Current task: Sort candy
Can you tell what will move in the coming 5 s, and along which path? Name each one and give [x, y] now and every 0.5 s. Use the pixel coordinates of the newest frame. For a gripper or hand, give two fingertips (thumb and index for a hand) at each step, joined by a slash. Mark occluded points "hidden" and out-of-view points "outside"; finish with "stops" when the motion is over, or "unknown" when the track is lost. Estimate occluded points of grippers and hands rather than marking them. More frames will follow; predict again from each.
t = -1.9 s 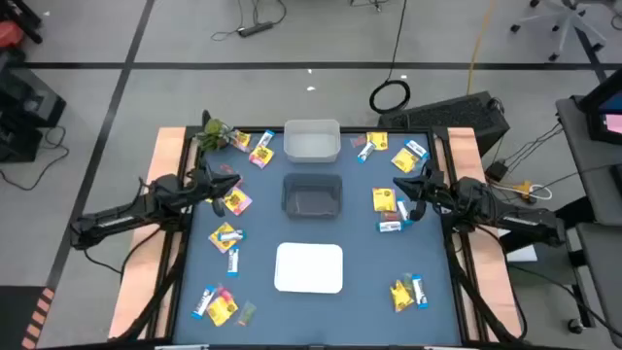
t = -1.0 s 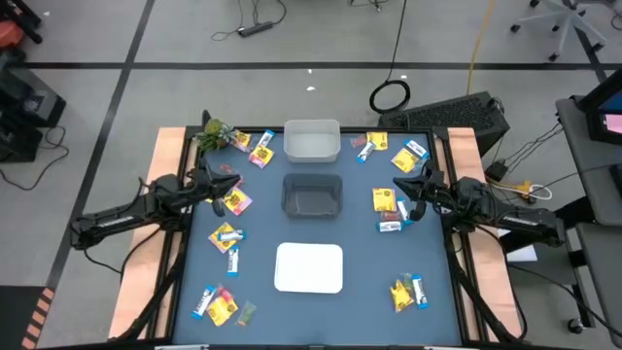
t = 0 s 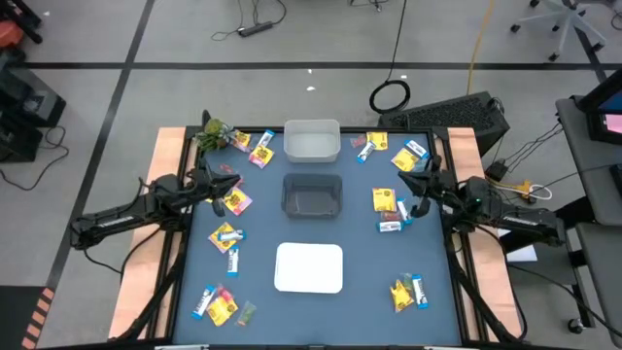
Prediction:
yellow candy packet: [377, 141] hidden hidden hidden hidden [378, 142] [373, 135] [348, 133] [321, 130] [320, 142] [320, 145]
robot's right gripper: [400, 172]/[400, 172] [392, 154]/[392, 154] [378, 149]/[378, 148] [373, 143]/[380, 142] [377, 138]/[385, 138] [379, 143]/[384, 142] [384, 140]/[384, 140] [353, 130]/[353, 130] [327, 128]/[327, 128] [324, 140]/[324, 140] [324, 136]/[325, 133]

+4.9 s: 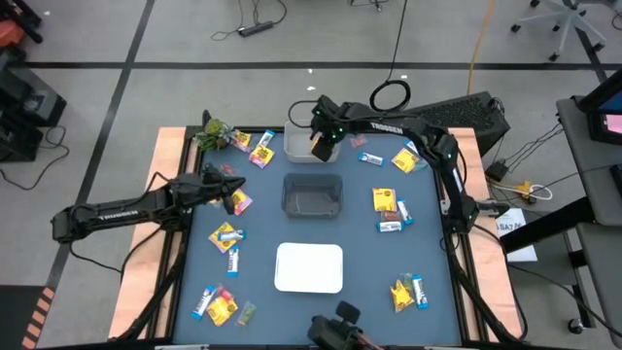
green candy in clear wrapper: [233, 137] [233, 137] [233, 137] hidden hidden hidden hidden hidden hidden [287, 204] [294, 233]
robot's left gripper: [245, 180]/[246, 181] [247, 182]/[248, 184] [247, 177]/[248, 178] [252, 168]/[252, 168] [251, 151]/[253, 153] [250, 145]/[255, 149] [245, 144]/[251, 149] [246, 148]/[246, 149] [254, 146]/[254, 146] [275, 191]/[275, 191] [292, 243]/[292, 243]
robot's right gripper: [322, 143]/[325, 138] [315, 137]/[315, 137] [333, 158]/[333, 158] [340, 160]/[340, 160] [339, 164]/[339, 164] [338, 164]/[338, 164] [338, 164]/[339, 164] [338, 164]/[338, 164] [339, 164]/[339, 164] [337, 166]/[337, 166] [334, 173]/[334, 173]

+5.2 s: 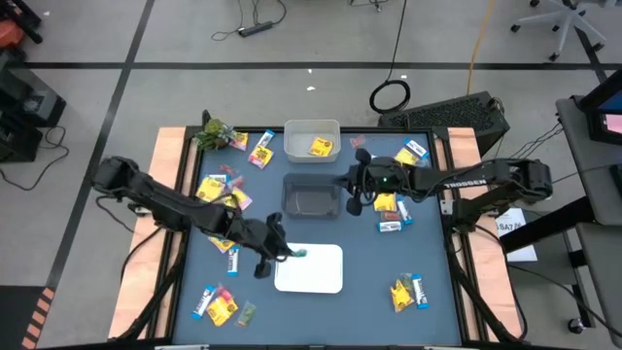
robot's left gripper: [294, 254]/[294, 254] [295, 260]/[295, 260] [300, 251]/[299, 258] [302, 226]/[302, 226] [299, 189]/[299, 189] [289, 177]/[289, 178] stops
robot's right gripper: [332, 181]/[332, 181] [330, 186]/[330, 186] [330, 192]/[330, 192] [335, 187]/[335, 187] [354, 167]/[354, 167] [373, 162]/[375, 160] [377, 165]/[383, 155] [381, 164]/[382, 162] [372, 163]/[372, 163] [363, 171]/[365, 165] [362, 171]/[365, 160]

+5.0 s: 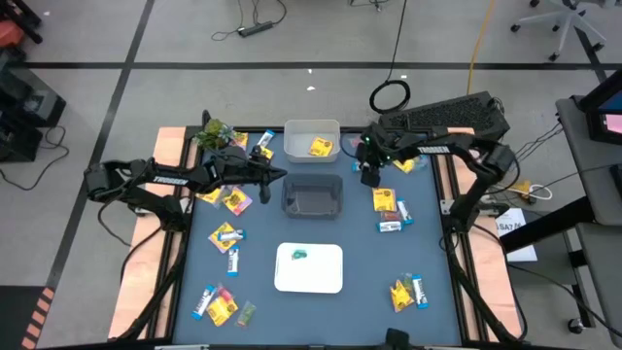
hand on the right: outside outside outside [383, 346]/[389, 337] [360, 342]/[361, 328] [349, 339]/[353, 324] [347, 340]/[351, 325] [348, 344]/[352, 332] [349, 343]/[353, 330] [350, 341]/[355, 329] [351, 336]/[354, 321]
robot's left gripper: [287, 173]/[287, 173] [286, 172]/[287, 173] [283, 168]/[283, 168] [283, 161]/[283, 161] stops
robot's right gripper: [362, 171]/[365, 160] [358, 161]/[358, 159] [356, 159]/[356, 157] [341, 138]/[343, 130] [326, 133]/[327, 130] [322, 147]/[324, 140] [318, 147]/[324, 139] [319, 153]/[324, 146] [324, 146]/[324, 146] [324, 142]/[325, 140] [324, 151]/[328, 142]

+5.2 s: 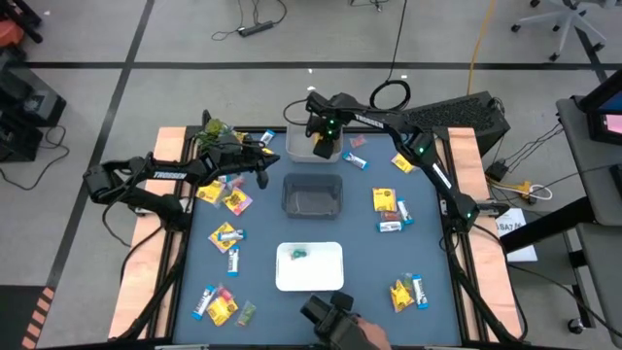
yellow candy packet: [323, 143] [319, 139] [315, 134] [296, 188] [308, 199] stops
hand on the right: [351, 333]/[354, 318] [346, 341]/[350, 332] [341, 348]/[347, 345] outside outside outside outside outside outside outside outside
robot's right gripper: [325, 149]/[328, 142] [328, 141]/[328, 140] [317, 138]/[317, 138] [305, 187]/[305, 187] [313, 203]/[313, 203] [312, 192]/[312, 188] [348, 166]/[348, 166] [366, 165]/[367, 163] [362, 170]/[367, 160] [364, 166]/[366, 163] [364, 147]/[364, 147]

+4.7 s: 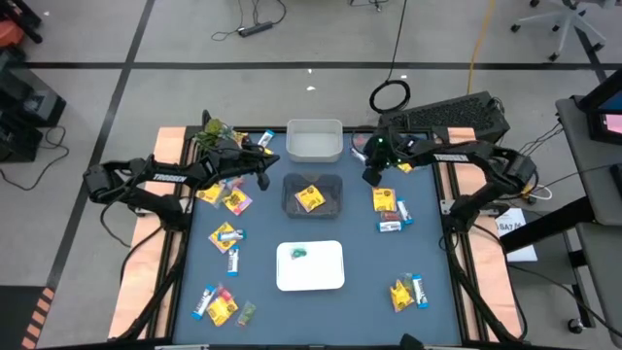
blue and white candy bar: [360, 157] [361, 155] [362, 153] [366, 152] hidden hidden [339, 131] [323, 139] [323, 147] stops
robot's left gripper: [280, 157]/[280, 158] [280, 156]/[280, 157] [279, 155]/[279, 156] [280, 156]/[280, 156] [280, 156]/[280, 156] [280, 156]/[280, 156] [280, 156]/[280, 156] [282, 160]/[282, 160] [282, 163]/[282, 163] [277, 169]/[277, 170] [268, 194]/[268, 195]
robot's right gripper: [366, 161]/[367, 161] [363, 146]/[363, 146] [364, 165]/[370, 160] [363, 167]/[370, 163] [358, 168]/[366, 165] [363, 163]/[364, 162] [339, 142]/[340, 141] [326, 149]/[327, 148] [329, 150]/[331, 146] [336, 134]/[336, 134] [354, 148]/[354, 148]

